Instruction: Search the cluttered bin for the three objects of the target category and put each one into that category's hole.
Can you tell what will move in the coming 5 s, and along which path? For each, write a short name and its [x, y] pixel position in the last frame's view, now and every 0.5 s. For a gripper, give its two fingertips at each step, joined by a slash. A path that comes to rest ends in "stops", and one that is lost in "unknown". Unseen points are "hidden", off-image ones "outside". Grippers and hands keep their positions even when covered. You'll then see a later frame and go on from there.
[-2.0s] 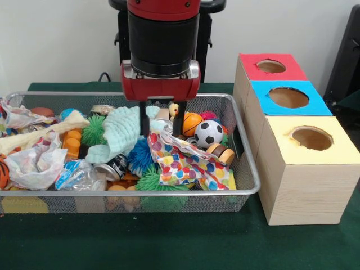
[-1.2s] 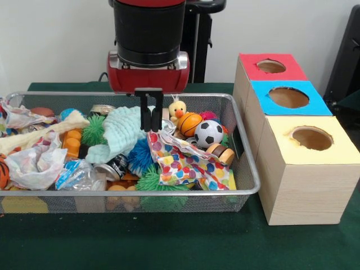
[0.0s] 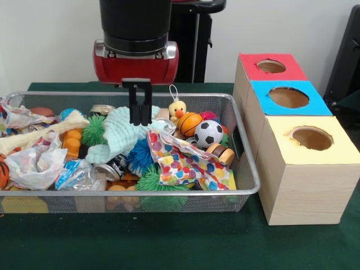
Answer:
gripper: [137, 125]/[137, 125] [124, 128]/[124, 128] [109, 139]/[109, 139] [103, 149]/[103, 149] [100, 155]/[100, 155] [92, 166]/[92, 166] [89, 173]/[89, 173] [87, 176]/[87, 176] [89, 179]/[89, 179] [92, 181]/[92, 181] [92, 181]/[92, 181]

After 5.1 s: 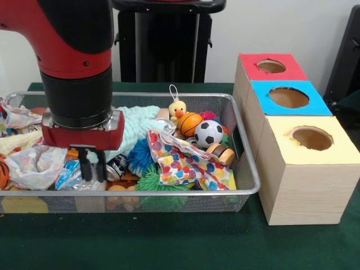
gripper: [92, 181]/[91, 181] [104, 180]/[76, 179] [100, 180]/[72, 179] [94, 183]/[66, 182] [90, 190]/[62, 189] [87, 198]/[59, 197] [86, 199]/[58, 198] [83, 191]/[54, 190] [87, 174]/[58, 173] [85, 159]/[57, 158] [85, 155]/[57, 154]

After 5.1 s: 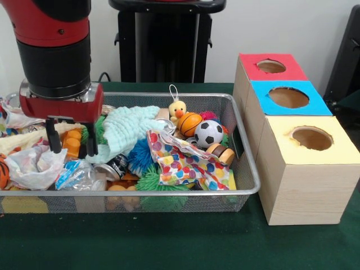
gripper: [85, 155]/[57, 154] [80, 157]/[53, 156] [83, 165]/[56, 164] [86, 174]/[60, 173] [91, 180]/[66, 179] [95, 183]/[70, 182] [97, 186]/[73, 185] [99, 187]/[75, 187] [103, 189]/[79, 189] stops

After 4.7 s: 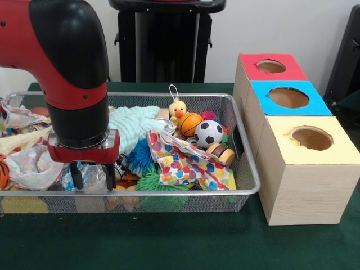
crushed clear plastic bottle with blue label: [84, 179] [84, 179] [82, 179] [82, 179] [81, 176] [75, 164] [65, 154] [71, 153] [96, 146] [115, 135] [127, 127]
gripper: [105, 189]/[81, 190] [105, 190]/[81, 190] [92, 191]/[92, 191] [92, 191]/[92, 191] [90, 188]/[89, 188] [70, 170]/[70, 170] [59, 156]/[59, 156] [64, 155]/[64, 155] [99, 148]/[99, 148] [120, 133]/[120, 133] [129, 120]/[129, 120]

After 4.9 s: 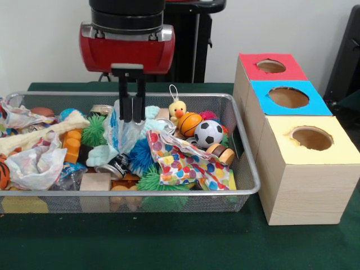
crushed clear plastic bottle with blue label: [125, 127] [137, 121] [150, 116] [165, 107] [179, 100] [193, 97] [206, 95] [216, 92] [225, 88] [239, 78] [257, 60]
gripper: [129, 121]/[129, 121] [140, 115]/[140, 115] [156, 105]/[156, 105] [174, 91]/[174, 91] [189, 76]/[189, 76] [203, 69]/[203, 69] [217, 65]/[217, 65] [224, 63]/[224, 63] [233, 59]/[233, 59] [247, 50]/[247, 50] [267, 26]/[267, 26]

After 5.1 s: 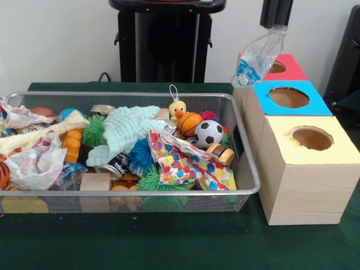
crushed clear plastic bottle with blue label: [259, 58] [262, 55] [257, 53] [261, 53] [271, 53] [249, 175] [227, 181] [214, 184] stops
colorful polka-dot paper: [187, 163] [187, 163] [187, 163] [187, 163] [187, 163] [187, 163] [184, 158] [182, 156] stops
gripper: [268, 26]/[268, 26] [272, 22]/[272, 22] [267, 21]/[267, 21] [270, 21]/[270, 21] [281, 20]/[281, 20] [287, 27]/[287, 27] [284, 42]/[284, 42] [286, 47]/[286, 47] [237, 69]/[237, 69] [184, 101]/[184, 101] [175, 127]/[175, 127]

